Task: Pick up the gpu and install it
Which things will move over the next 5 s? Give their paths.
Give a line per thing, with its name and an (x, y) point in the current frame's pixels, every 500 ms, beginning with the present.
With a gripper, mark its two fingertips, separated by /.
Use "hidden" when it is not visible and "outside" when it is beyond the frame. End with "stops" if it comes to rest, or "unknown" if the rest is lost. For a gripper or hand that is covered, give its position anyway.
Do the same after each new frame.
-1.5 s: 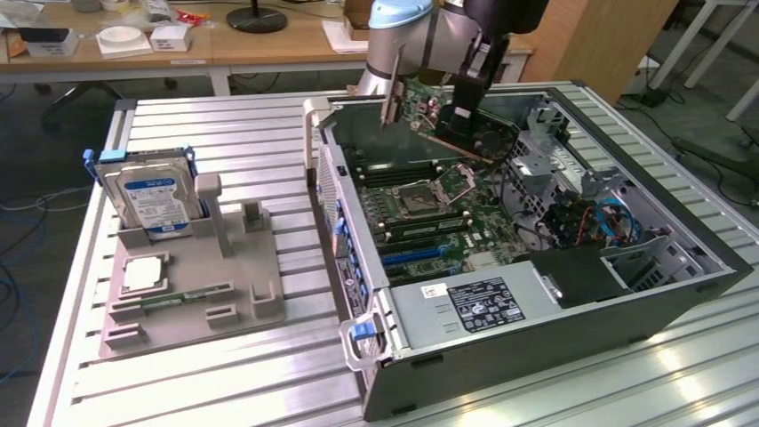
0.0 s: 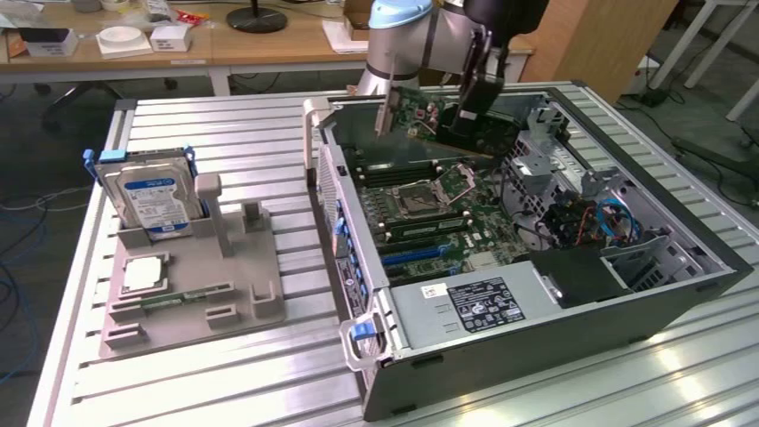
green and black graphics card: (448, 122) (448, 123) (448, 123) (447, 123) (447, 123) (447, 124) (447, 125) (449, 126) (450, 129) (450, 134) (448, 141)

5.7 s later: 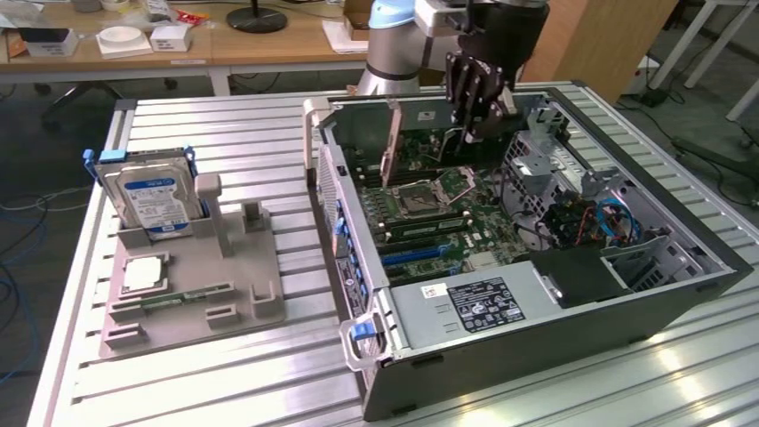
green and black graphics card: (445, 149) (441, 155) (440, 159) (439, 163) (438, 169) (437, 175) (435, 181) (434, 187) (432, 193) (431, 199) (429, 205)
gripper: (456, 146)/(461, 155) (454, 151)/(459, 160) (448, 156)/(453, 164) (450, 159)/(455, 168) (448, 166)/(454, 175) (448, 173)/(453, 182) (447, 180)/(452, 189) (444, 185)/(449, 194) (439, 191)/(443, 200) (439, 198)/(443, 208) (435, 204)/(440, 214)

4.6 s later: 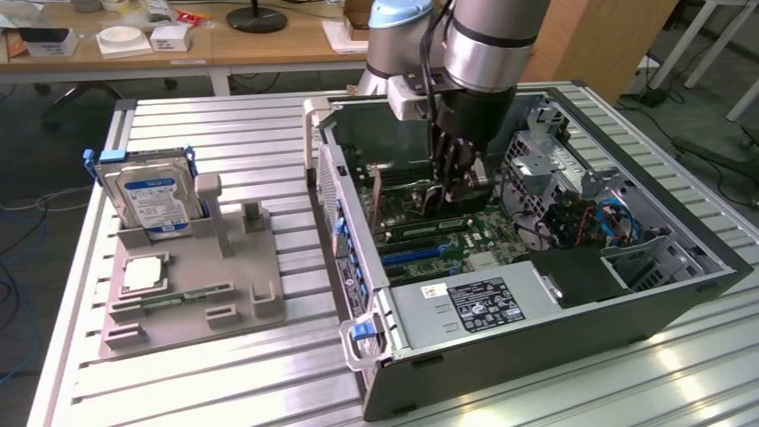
green and black graphics card: (431, 200) (429, 206) (427, 212) (425, 217) (424, 220) (423, 222) (422, 224) (421, 225) stops
gripper: (439, 200)/(443, 209) (434, 205)/(438, 215) (433, 211)/(438, 221) (432, 217)/(437, 226) (432, 222)/(436, 231) (431, 224)/(435, 234) (430, 224)/(435, 234) (429, 225)/(433, 234) stops

